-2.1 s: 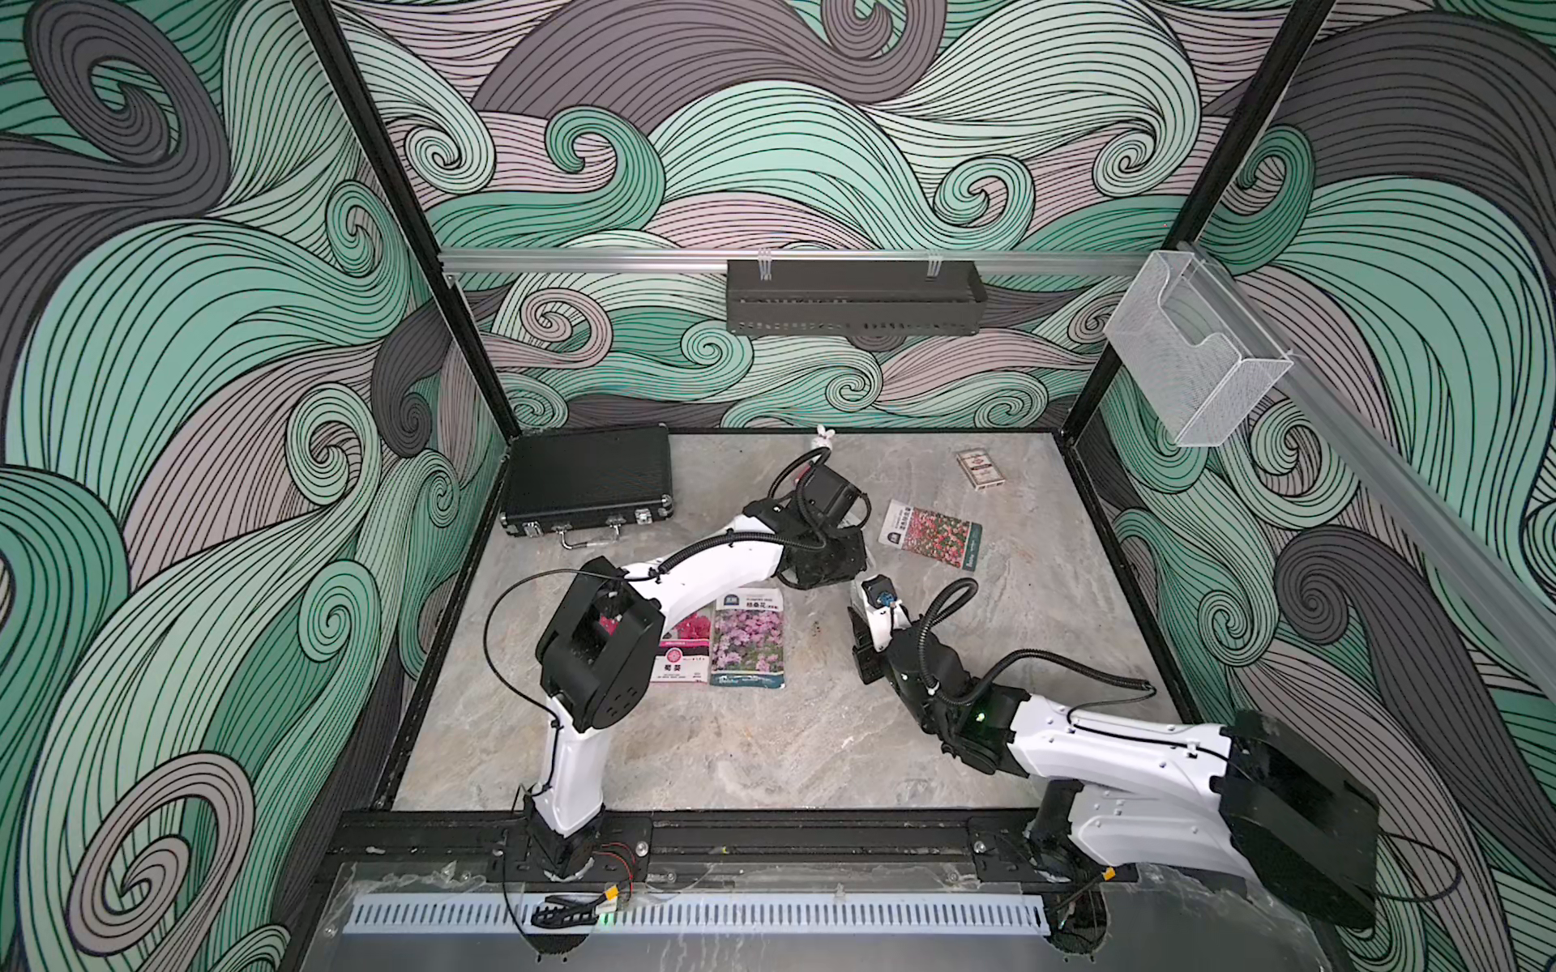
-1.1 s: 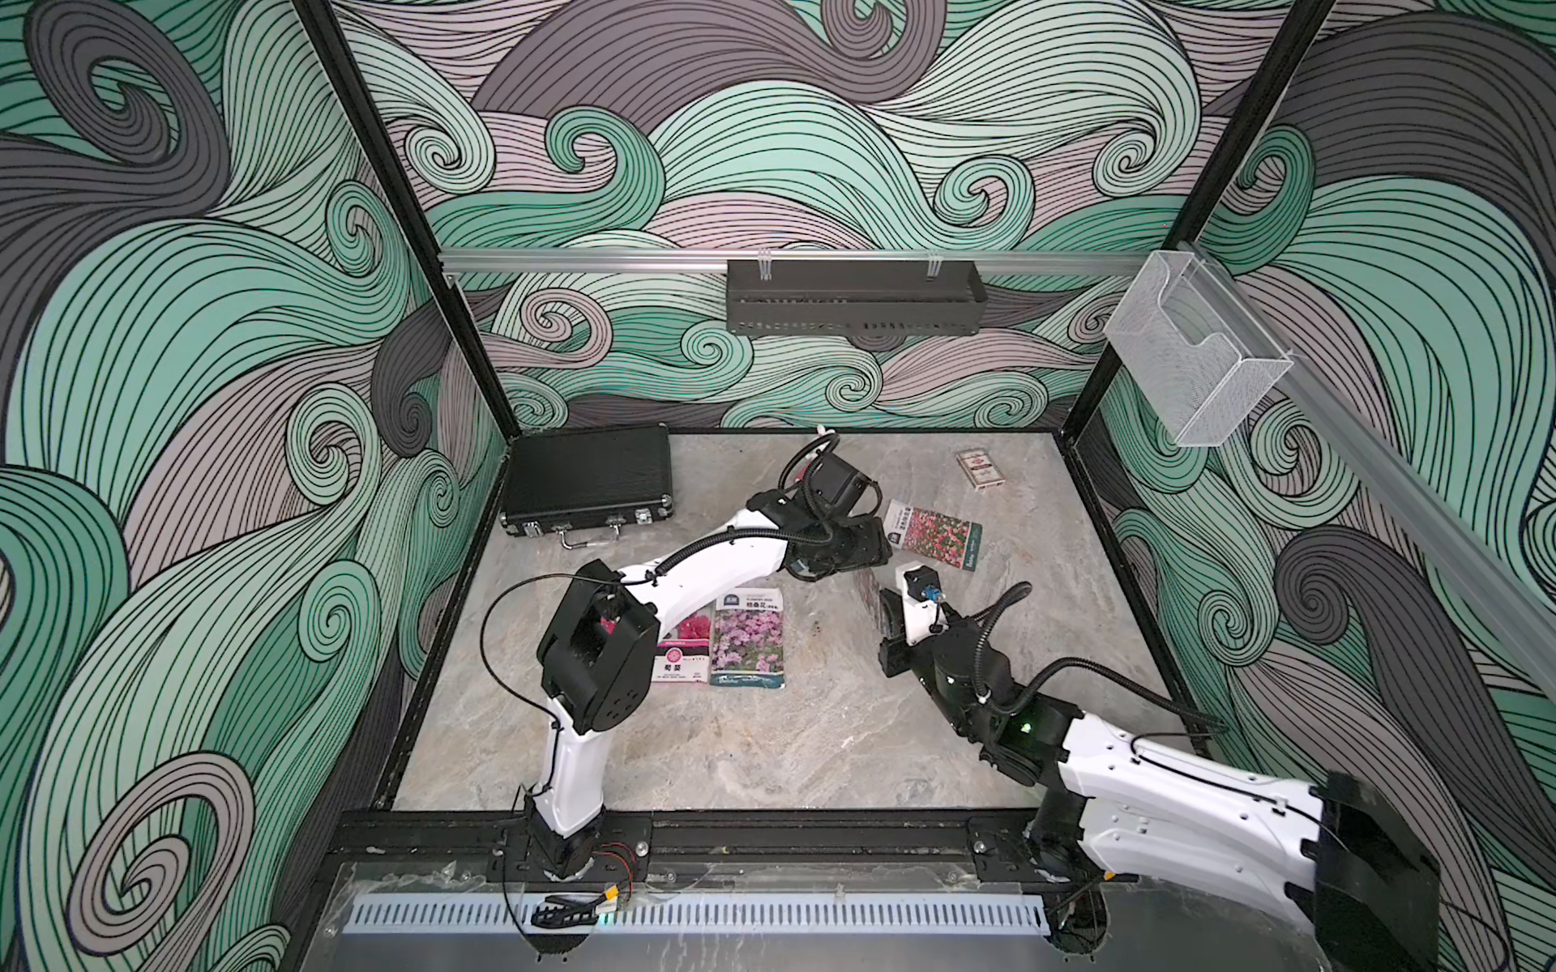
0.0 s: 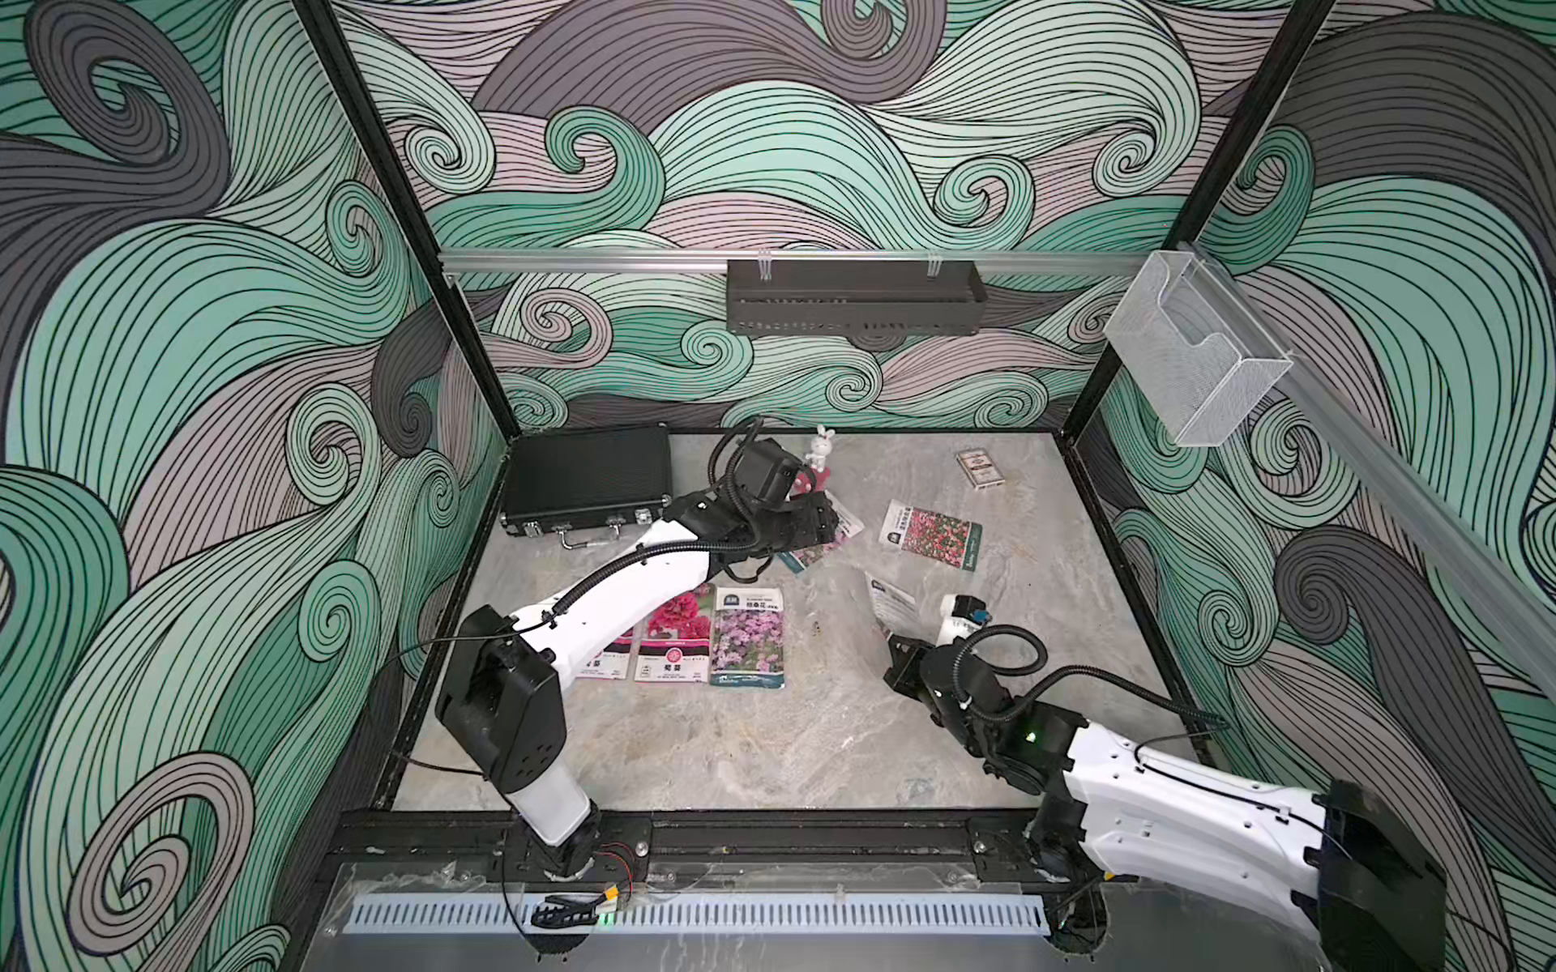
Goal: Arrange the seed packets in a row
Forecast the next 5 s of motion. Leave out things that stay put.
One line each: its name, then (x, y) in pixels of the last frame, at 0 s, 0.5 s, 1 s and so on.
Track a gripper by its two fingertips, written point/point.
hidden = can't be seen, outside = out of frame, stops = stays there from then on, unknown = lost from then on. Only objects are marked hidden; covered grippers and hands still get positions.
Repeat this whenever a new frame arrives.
pink flower seed packet: (892, 607) (844, 610) (839, 642) (839, 650) (839, 657) (841, 659) (841, 659) (843, 657) (845, 654) (843, 643) (836, 631)
robot's left gripper: (790, 531)/(835, 520) (786, 530)/(830, 518) (773, 529)/(817, 515) (771, 536)/(815, 523) (768, 575)/(810, 567) (801, 651)/(837, 652) (813, 673)/(842, 674) (817, 674)/(843, 675) (821, 655)/(847, 656) (805, 611)/(840, 610) (785, 583)/(821, 580)
robot's right gripper: (892, 638)/(894, 639) (883, 606)/(884, 606) (890, 645)/(891, 645) (880, 652)/(914, 669) (888, 611)/(930, 622) (867, 640)/(899, 650) (860, 642)/(884, 649) (861, 649)/(873, 652) (868, 657)/(874, 659) (872, 640)/(876, 641) (859, 641)/(865, 643)

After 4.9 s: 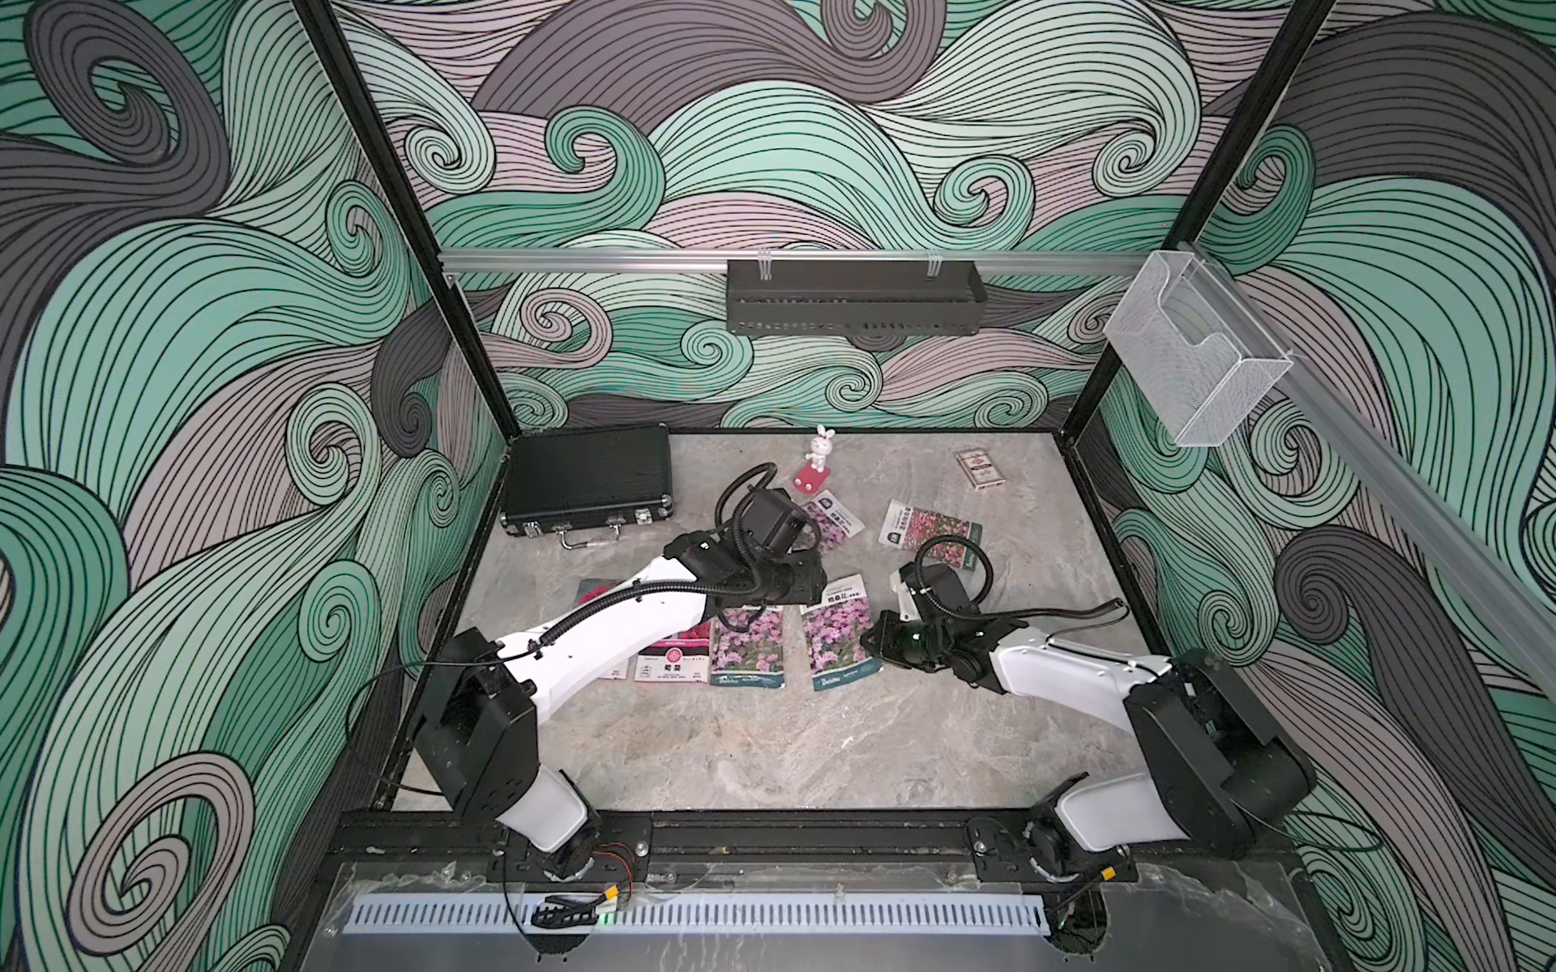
robot's left gripper: (788, 583)/(824, 581) (774, 590)/(810, 588) (763, 588)/(799, 584) (760, 583)/(796, 579) (777, 593)/(809, 591) (783, 587)/(815, 585) (782, 586)/(813, 584) (772, 565)/(805, 561) (750, 554)/(779, 542) (759, 539)/(784, 527) (772, 538)/(776, 536)
robot's right gripper: (861, 640)/(867, 642) (848, 636)/(855, 639) (839, 637)/(860, 645) (852, 612)/(884, 619) (846, 632)/(869, 636) (837, 600)/(856, 605) (829, 590)/(847, 594) (831, 548)/(856, 555) (832, 533)/(854, 544) stops

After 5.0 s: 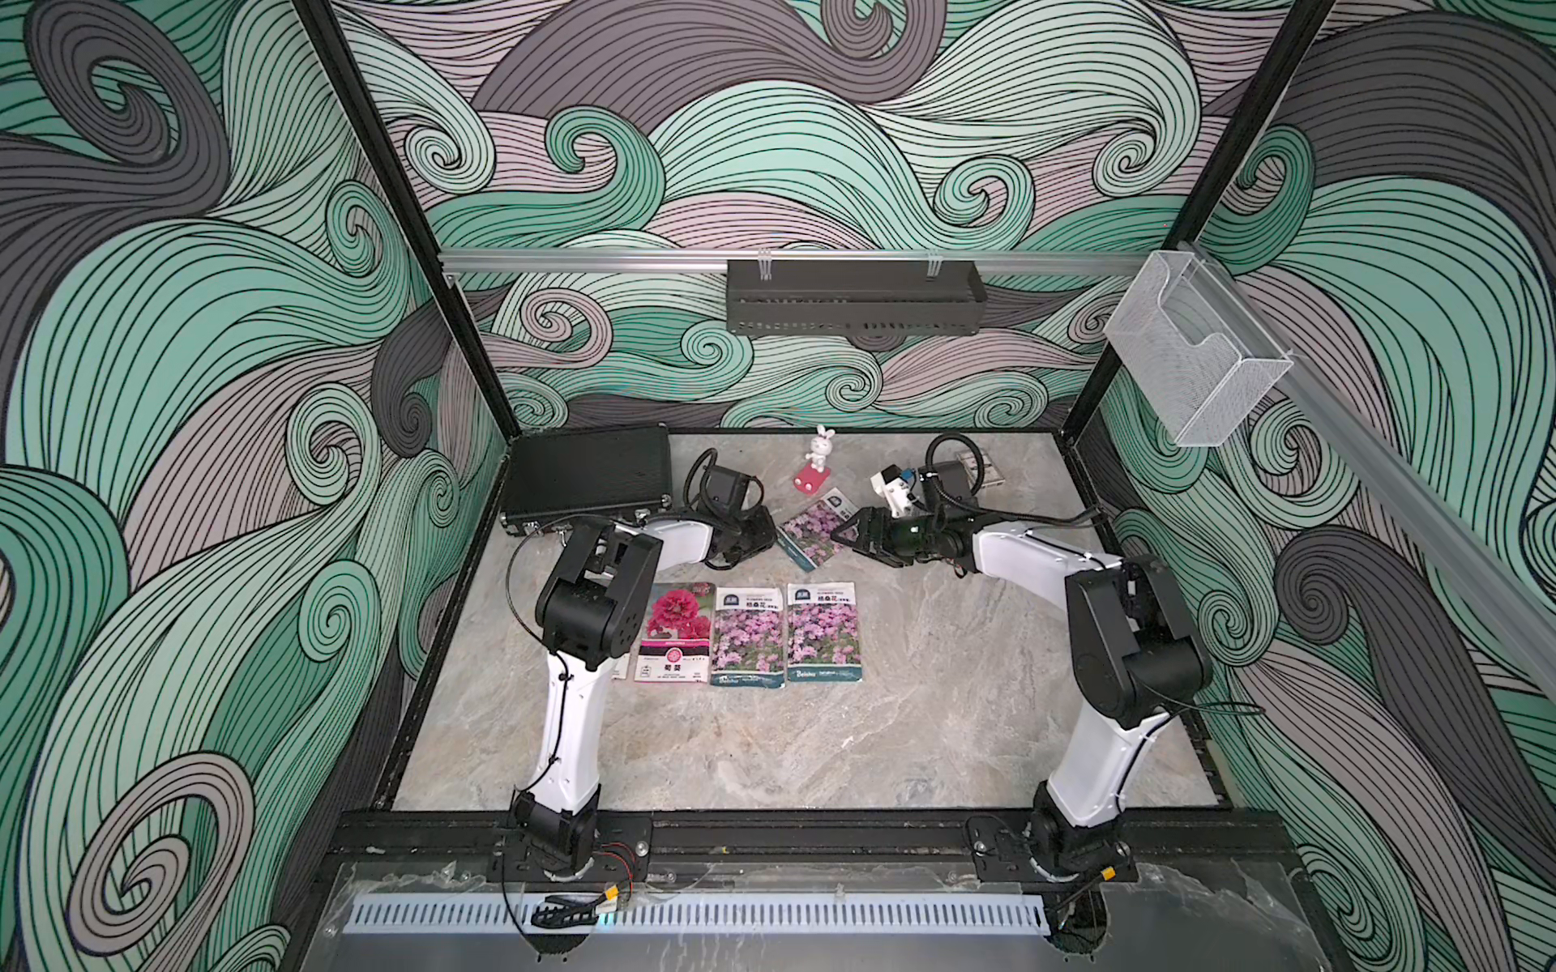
robot's left gripper: (773, 538)/(776, 537) (771, 534)/(772, 534) (778, 509)/(779, 508) (781, 506)/(782, 505) (781, 507)/(782, 507) (781, 504)/(782, 504) (781, 505)/(782, 504) (781, 504)/(782, 504) (783, 504)/(784, 504) (778, 519)/(779, 518) (782, 526)/(783, 525)
robot's right gripper: (832, 535)/(853, 546) (839, 546)/(861, 558) (847, 537)/(864, 556) (856, 525)/(864, 550) (847, 531)/(852, 556) (838, 523)/(842, 546) (830, 525)/(834, 548) (832, 526)/(837, 548) (830, 517)/(833, 535) (832, 511)/(833, 518) (828, 517)/(828, 518)

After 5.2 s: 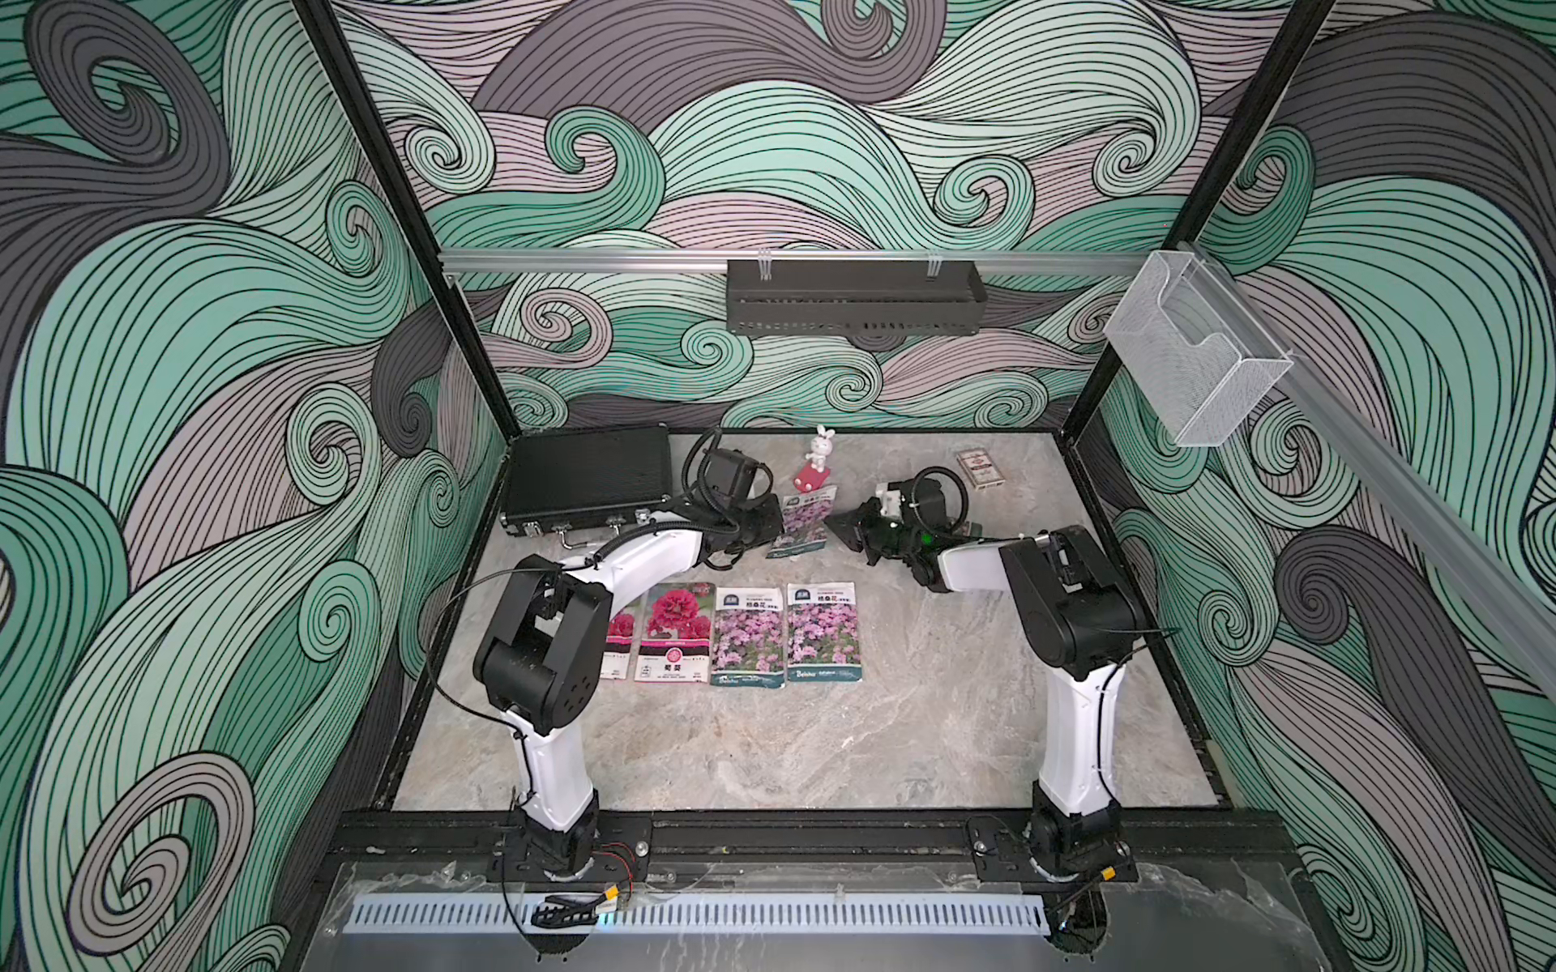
pink flower seed packet: (802, 520) (836, 548) (870, 575) (905, 603) (903, 621) (902, 640) (902, 644) (900, 634) stops
robot's right gripper: (826, 519)/(827, 520) (837, 481)/(838, 482) (888, 523)/(889, 523) (919, 595)/(920, 595) (919, 625)/(920, 626) (930, 642)/(931, 642) (935, 645)/(936, 646) (931, 638)/(932, 638) (928, 628)/(929, 629) (924, 617)/(946, 625) (917, 577)/(941, 586)

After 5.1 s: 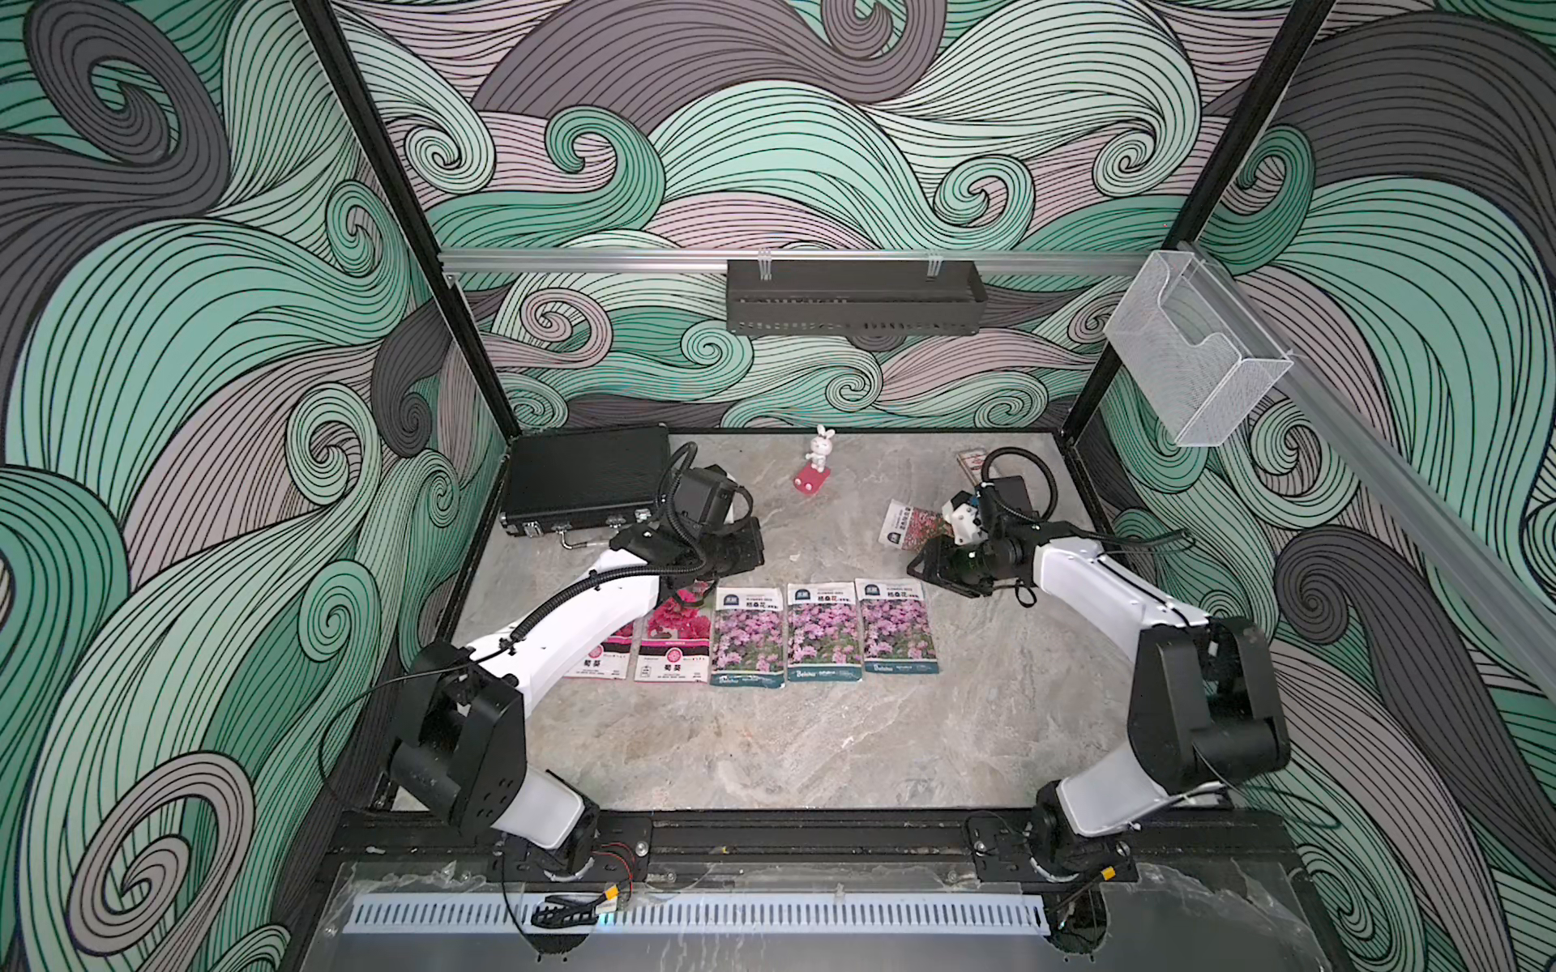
multicolored flower seed packet: (931, 535) (931, 535) (931, 535) (931, 535) (931, 535) (931, 535) (931, 535) (938, 557) (955, 559) stops
robot's left gripper: (759, 549)/(760, 548) (759, 551)/(761, 550) (760, 550)/(762, 550) (760, 550)/(762, 550) (761, 551)/(762, 550) (763, 559)/(764, 559) (767, 561)/(768, 561) (773, 564)/(774, 564) (790, 560)/(791, 559) (855, 545)/(874, 542) (890, 552)/(907, 549)
robot's right gripper: (909, 570)/(933, 579) (884, 565)/(904, 574) (867, 564)/(887, 573) (863, 568)/(883, 577) (863, 569)/(884, 577) (876, 498)/(898, 508) (901, 524)/(924, 535) (929, 564)/(954, 577) (949, 561)/(972, 580) (960, 502)/(982, 522) (972, 505)/(994, 525)

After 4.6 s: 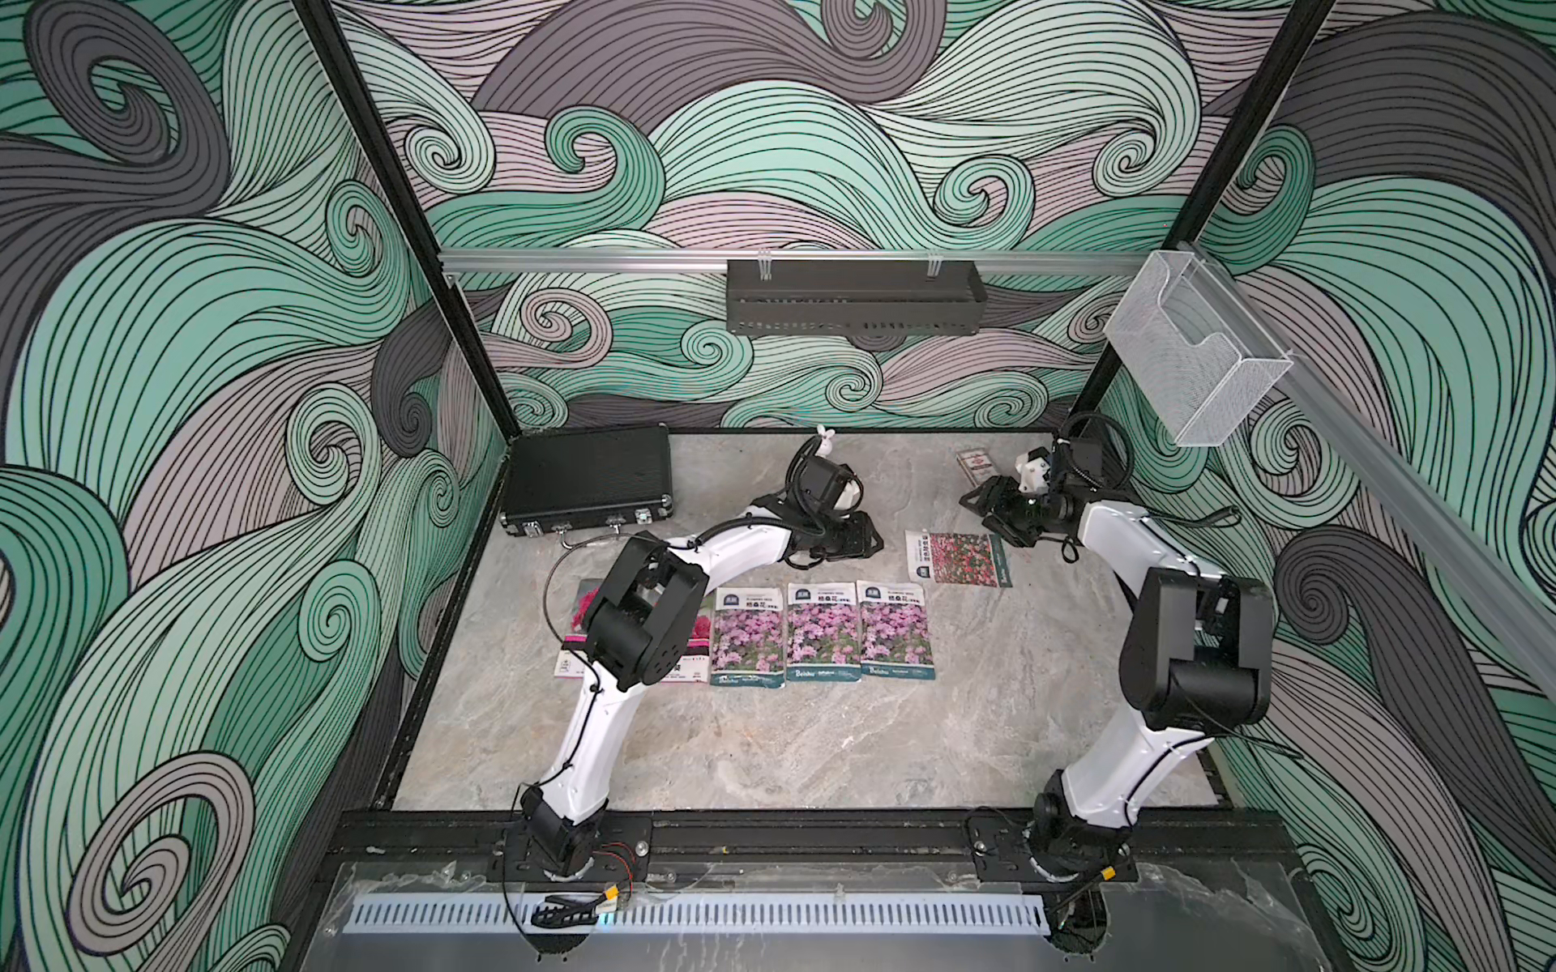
robot's left gripper: (865, 548)/(883, 546) (893, 551)/(910, 549) (900, 567)/(917, 564) (909, 568)/(925, 565) (914, 569)/(930, 567) (915, 569)/(931, 567) (913, 566)/(930, 564) (894, 545)/(913, 544) (900, 542)/(917, 541) (906, 545)/(921, 544) (917, 547)/(918, 547)
robot's right gripper: (963, 500)/(984, 520) (975, 506)/(998, 526) (982, 517)/(1005, 537) (987, 524)/(1011, 545) (988, 549)/(1012, 572) (985, 556)/(1008, 579) (984, 556)/(1007, 579) (984, 556)/(1006, 578) (976, 557)/(999, 578) stops

